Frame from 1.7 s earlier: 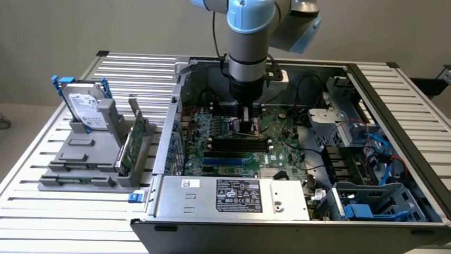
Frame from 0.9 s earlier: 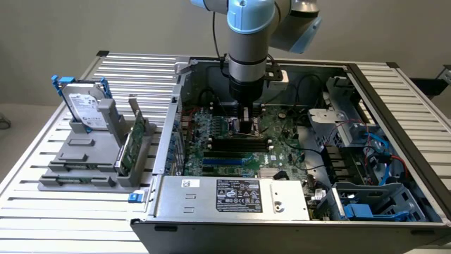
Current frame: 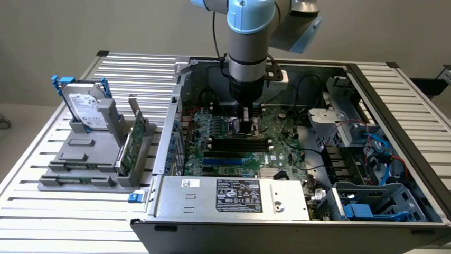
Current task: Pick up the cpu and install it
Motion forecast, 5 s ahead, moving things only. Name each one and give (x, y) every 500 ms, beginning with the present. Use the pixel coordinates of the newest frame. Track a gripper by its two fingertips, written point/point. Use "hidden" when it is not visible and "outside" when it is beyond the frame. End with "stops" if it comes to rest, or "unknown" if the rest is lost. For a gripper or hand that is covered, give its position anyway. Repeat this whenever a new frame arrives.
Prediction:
gripper: (244, 135)/(243, 120) (244, 135)/(243, 120) (244, 135)/(243, 120) (244, 135)/(243, 120) (244, 135)/(243, 120) (244, 135)/(243, 120) (244, 134)/(243, 119) (244, 132)/(244, 118) (245, 129)/(244, 114) (245, 124)/(245, 109) (246, 119)/(245, 104)

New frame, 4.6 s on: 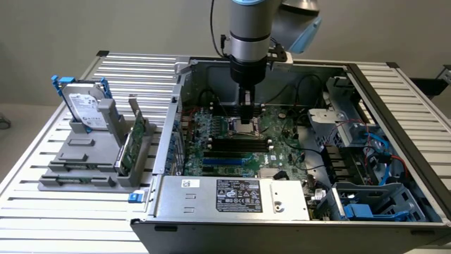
gripper: (245, 123)/(245, 108) (246, 118)/(245, 104) (246, 114)/(246, 105) (246, 109)/(246, 107) (250, 106)/(250, 105) (258, 104)/(258, 103) (267, 103)/(267, 103) (276, 103)/(276, 103) (284, 105)/(284, 104) (284, 107)/(284, 107) (283, 110)/(283, 110)

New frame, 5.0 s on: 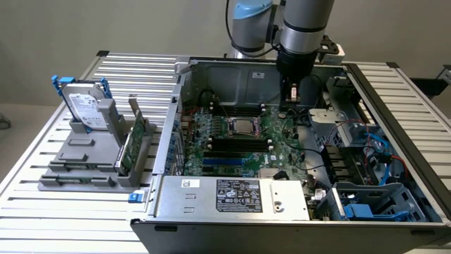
metal CPU socket retention plate: (264, 121) (264, 121) (264, 120) (264, 120) (263, 120) (262, 119) (260, 118) (257, 118) (250, 122) (244, 125) (244, 125)
gripper: (283, 110)/(283, 110) (283, 113)/(283, 112) (283, 113)/(283, 113) (281, 113)/(281, 113) (277, 113)/(277, 113) (274, 113)/(274, 113) (272, 112)/(272, 112) (269, 112)/(269, 111) (264, 111)/(264, 111) (259, 111)/(259, 111) (253, 111)/(253, 111)

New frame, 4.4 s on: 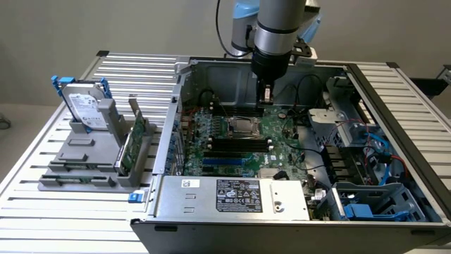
gripper: (259, 111)/(259, 111) (254, 111)/(254, 111) (247, 111)/(247, 111) (234, 113)/(234, 113) (231, 116)/(231, 116) (231, 119)/(231, 118) (230, 121)/(230, 121) (230, 122)/(230, 122) stops

